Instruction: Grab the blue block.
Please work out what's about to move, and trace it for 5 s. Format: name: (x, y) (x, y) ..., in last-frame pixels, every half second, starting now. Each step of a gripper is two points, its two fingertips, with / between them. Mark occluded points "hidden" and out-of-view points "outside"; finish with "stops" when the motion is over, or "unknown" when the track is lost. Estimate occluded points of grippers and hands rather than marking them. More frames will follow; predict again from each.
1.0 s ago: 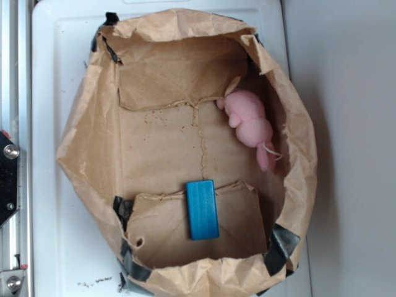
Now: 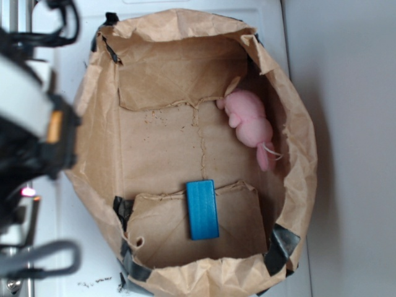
blue block: (202, 210) (202, 210) (202, 210) hidden hidden hidden hidden hidden hidden (207, 221) (190, 189)
robot's right gripper: (79, 89)/(68, 181) (189, 77)/(159, 149) (243, 108)/(205, 164) (256, 193)/(208, 231) (254, 204)/(207, 239) (255, 204)/(208, 239) (240, 204)/(190, 226) (253, 199)/(204, 218) (249, 200)/(211, 216) (229, 174)/(196, 197) (207, 140)/(179, 172)

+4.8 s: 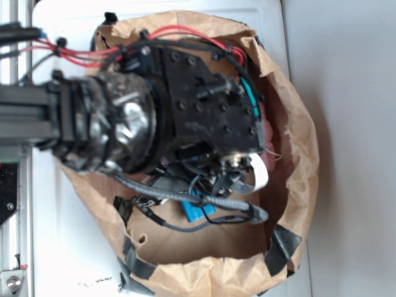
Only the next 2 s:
blue block: (194, 192) (183, 184) (173, 177) (184, 161) (200, 138)
robot's right gripper: (217, 148)/(187, 177) (197, 133)/(171, 174) (180, 110)/(161, 162) (173, 98)/(167, 152) (181, 93)/(186, 149)

